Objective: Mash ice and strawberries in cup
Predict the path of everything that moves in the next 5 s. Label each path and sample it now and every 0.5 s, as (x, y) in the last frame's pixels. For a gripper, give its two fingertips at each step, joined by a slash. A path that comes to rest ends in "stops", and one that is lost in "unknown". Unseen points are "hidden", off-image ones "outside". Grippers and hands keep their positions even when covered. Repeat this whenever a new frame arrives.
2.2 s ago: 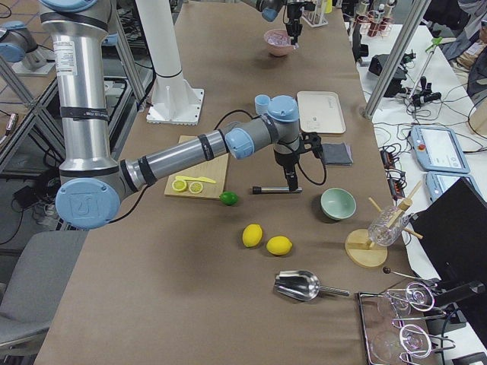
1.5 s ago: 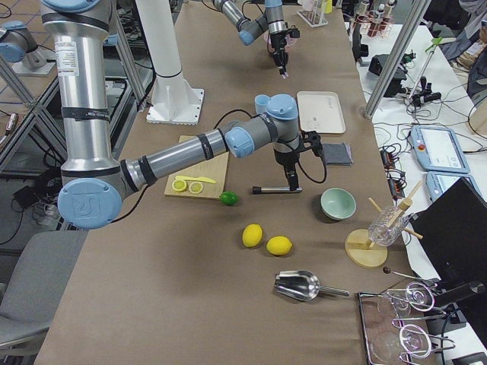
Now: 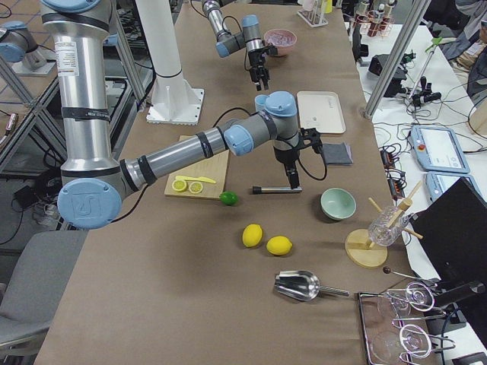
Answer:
robot's left gripper: (264, 94)/(259, 95) (274, 86)/(266, 88) (294, 62)/(287, 65) (306, 28)/(298, 31) (306, 4)/(298, 9) outside/(296, 3) outside outside stops
robot's right gripper: (288, 168)/(294, 188) (290, 166)/(297, 185) (290, 162)/(297, 181) (290, 160)/(298, 179) (290, 161)/(297, 180) (295, 156)/(302, 174) (305, 142)/(312, 159) (306, 136)/(311, 151) (301, 141)/(303, 156) (296, 149)/(297, 163) (290, 152)/(291, 165)

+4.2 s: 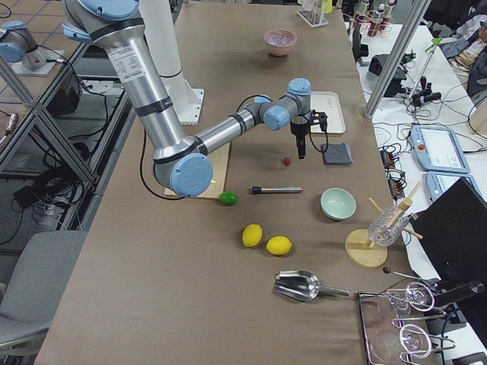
red strawberry: (287, 161) (287, 161) (287, 161) (287, 161) (287, 161) (291, 155) (297, 142) (293, 122) (290, 102) (282, 95) (272, 95)
robot's right gripper: (299, 145)/(301, 159) (293, 150)/(295, 164) (289, 152)/(291, 166) (288, 155)/(290, 166) (288, 157)/(289, 167) (290, 158)/(290, 163) (299, 139)/(301, 145) (303, 111)/(305, 116) (293, 96)/(295, 101) (276, 89)/(279, 94) (265, 91)/(267, 95)

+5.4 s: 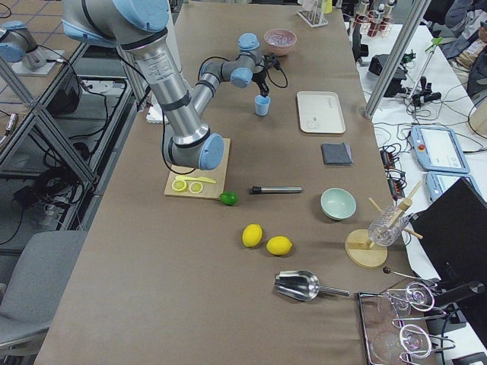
robot's right gripper: (263, 92)/(266, 97) (262, 91)/(267, 99) (267, 87)/(275, 100) (284, 98)/(291, 113) (304, 122)/(310, 137) (310, 148)/(316, 164) (301, 167)/(306, 183) (295, 177)/(299, 192) (293, 185)/(298, 200) (295, 187)/(298, 200) (297, 189)/(299, 194)

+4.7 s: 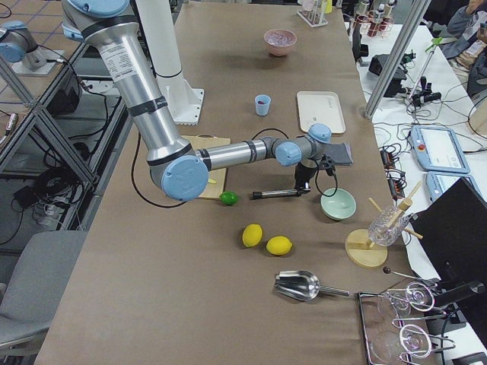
steel muddler with black tip: (277, 194) (288, 174) (298, 155) (308, 135) (315, 110) (318, 89) (307, 76) (297, 73) (287, 75) (278, 78) (272, 81)
robot's left gripper: outside outside outside outside outside outside outside/(279, 1) outside/(277, 2) stops
robot's right gripper: (296, 190)/(298, 196) (299, 185)/(300, 190) (316, 163)/(318, 168) (330, 122)/(333, 127) (341, 93)/(343, 98) (336, 71)/(338, 76) (320, 58)/(322, 63) (304, 54)/(306, 59) (293, 57)/(294, 61) (284, 62)/(285, 66) (277, 67)/(278, 71)

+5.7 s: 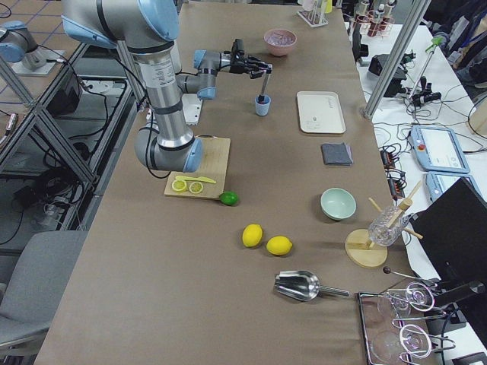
steel muddler with black tip: (265, 86) (265, 87) (265, 89) (267, 86) (269, 82) (269, 81) (268, 84) (267, 88) (269, 87) (275, 83) (289, 104)
robot's left gripper: outside/(275, 3) outside/(275, 3) outside/(275, 3) outside/(275, 3) outside/(275, 3) outside/(275, 3) outside/(278, 3) outside/(279, 2) outside/(279, 2) outside/(281, 2) outside
robot's right gripper: (271, 68)/(272, 72) (271, 71)/(272, 75) (271, 72)/(271, 76) (273, 65)/(274, 69) (277, 62)/(278, 65) (276, 65)/(277, 68) (275, 67)/(276, 71) (274, 72)/(275, 76) (272, 73)/(274, 76) (281, 67)/(283, 71) (305, 75)/(308, 79)

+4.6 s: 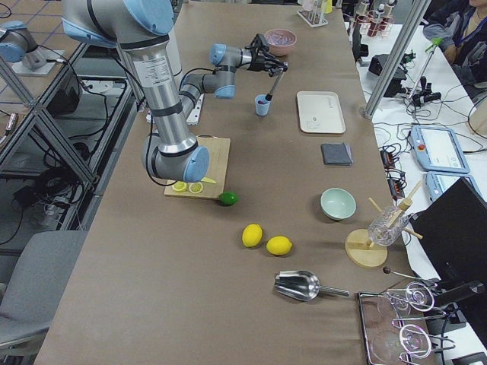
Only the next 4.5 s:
steel muddler with black tip: (276, 82) (292, 109) (308, 136) (302, 153) (290, 168) (281, 182) (279, 189) stops
robot's left gripper: outside/(281, 1) outside outside outside outside/(293, 2) stops
robot's right gripper: (285, 66)/(288, 70) (310, 79)/(312, 84) (332, 121)/(334, 126) (330, 152)/(331, 158) (314, 166)/(314, 172) (301, 179)/(301, 185) (299, 188)/(300, 194) stops

